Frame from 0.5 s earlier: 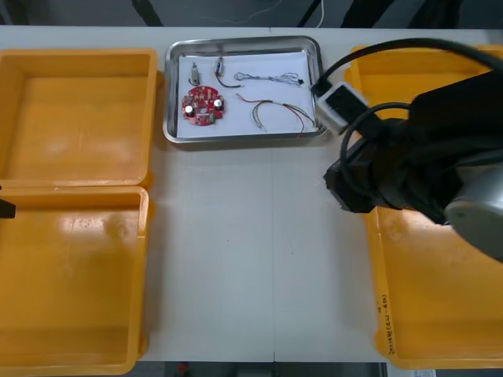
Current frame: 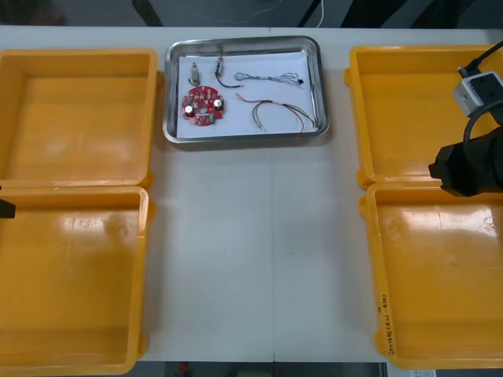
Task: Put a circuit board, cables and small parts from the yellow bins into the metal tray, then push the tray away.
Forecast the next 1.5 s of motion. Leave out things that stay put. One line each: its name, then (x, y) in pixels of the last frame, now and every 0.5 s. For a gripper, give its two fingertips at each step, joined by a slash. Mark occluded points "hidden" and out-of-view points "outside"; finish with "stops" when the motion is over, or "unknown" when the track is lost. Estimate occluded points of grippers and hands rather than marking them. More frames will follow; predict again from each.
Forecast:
robot's right gripper: (430, 171)/(461, 162) (470, 182)/(501, 179) (474, 204)/outside (475, 208)/outside

